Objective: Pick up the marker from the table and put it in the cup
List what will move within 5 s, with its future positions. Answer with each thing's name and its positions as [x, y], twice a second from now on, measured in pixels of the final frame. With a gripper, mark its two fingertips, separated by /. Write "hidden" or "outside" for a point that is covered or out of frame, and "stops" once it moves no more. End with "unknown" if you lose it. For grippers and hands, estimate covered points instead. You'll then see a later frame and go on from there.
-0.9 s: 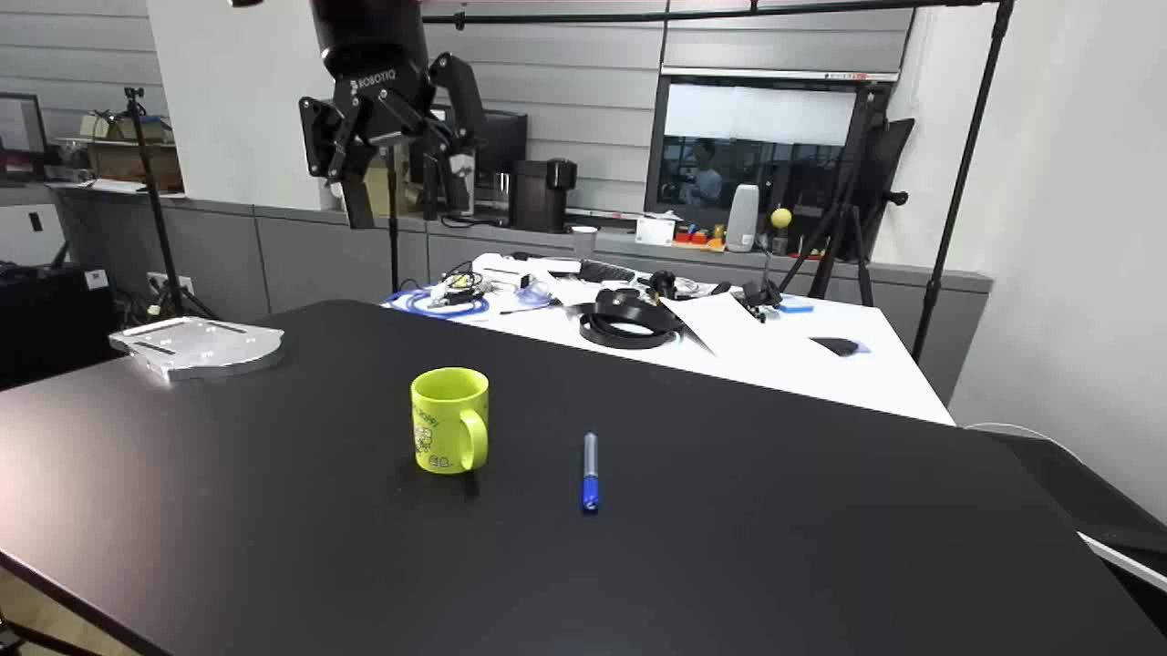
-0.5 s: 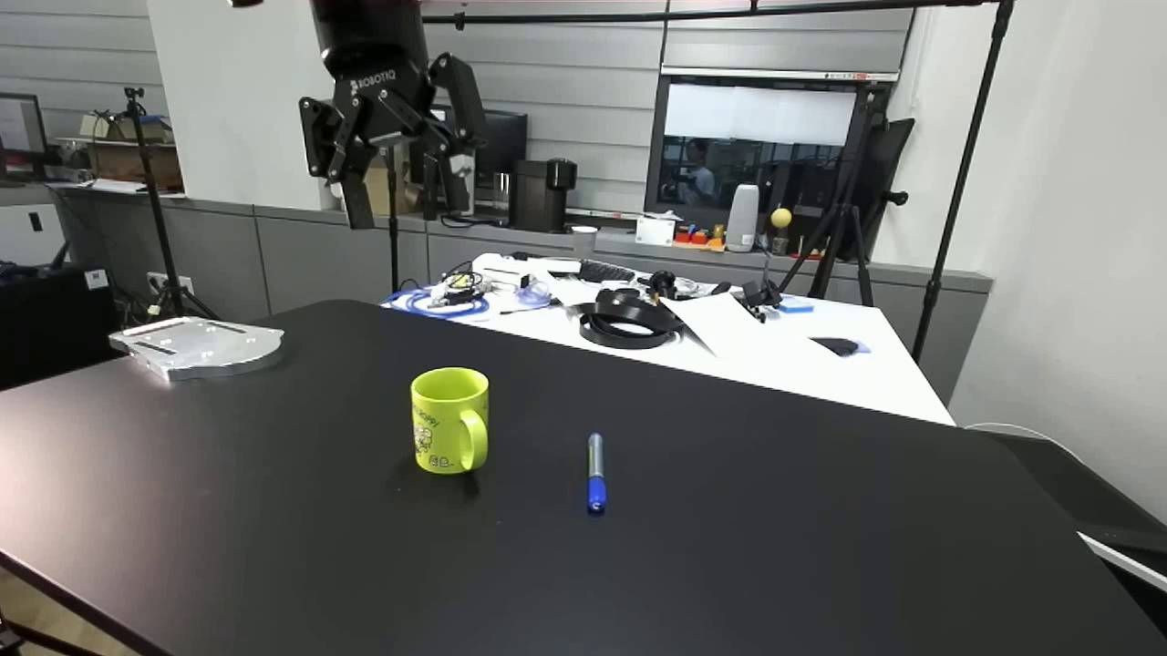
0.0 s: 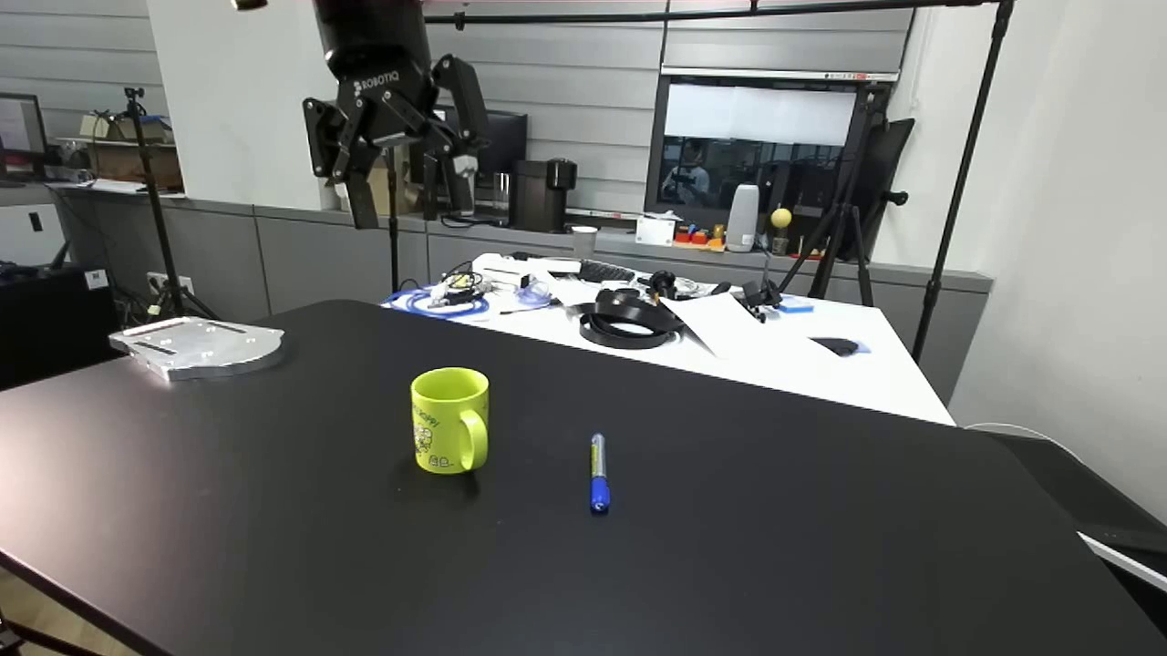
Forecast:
blue-capped marker: [598, 472] [597, 472] [597, 472] [598, 472] [598, 472] [598, 472] [598, 472] [598, 472] [595, 465] [586, 441] [576, 417]
gripper: [461, 209]/[374, 225] [566, 270]/[480, 279] [615, 311]/[530, 314] [633, 352]/[547, 358] [652, 392]/[572, 398] [632, 409]/[555, 410] [621, 438]/[549, 431] [629, 455]/[557, 446] [623, 480]/[585, 473] [608, 487]/[592, 485] [591, 437]/[574, 437]

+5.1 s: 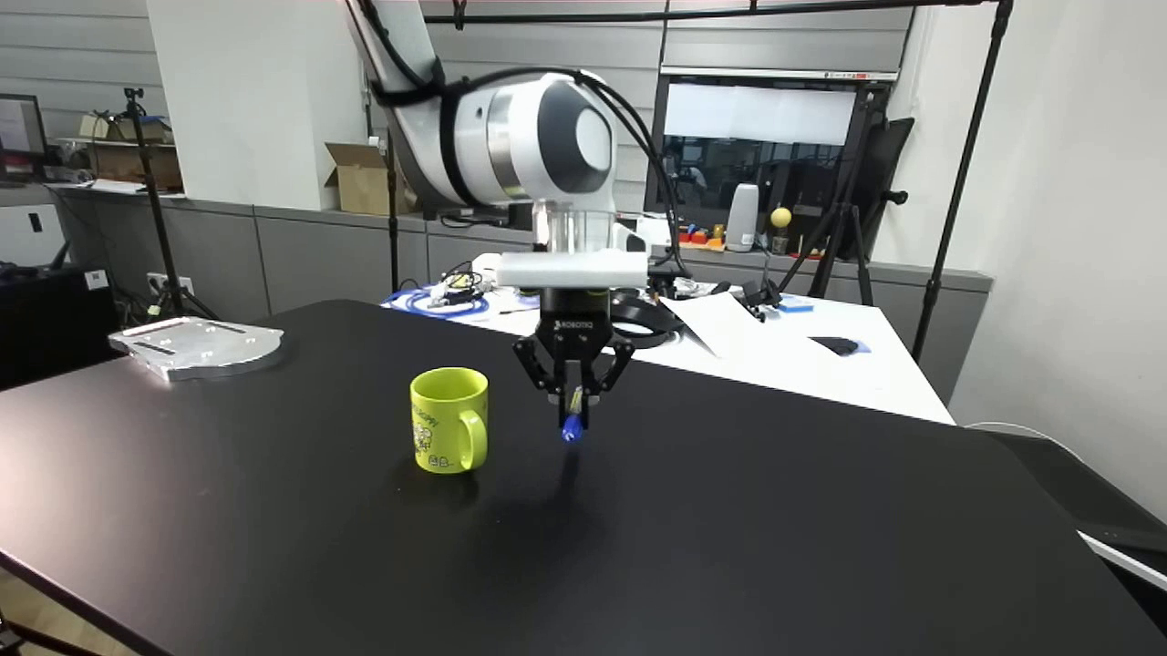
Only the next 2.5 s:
blue-capped marker: [574, 414] [521, 347] [481, 326] [463, 346] [460, 364] [453, 398]
gripper: [584, 428]/[567, 427] [518, 333]/[498, 334] [480, 313]/[458, 313] [477, 353]/[456, 352] [468, 367]/[448, 366] [493, 373]/[442, 368]

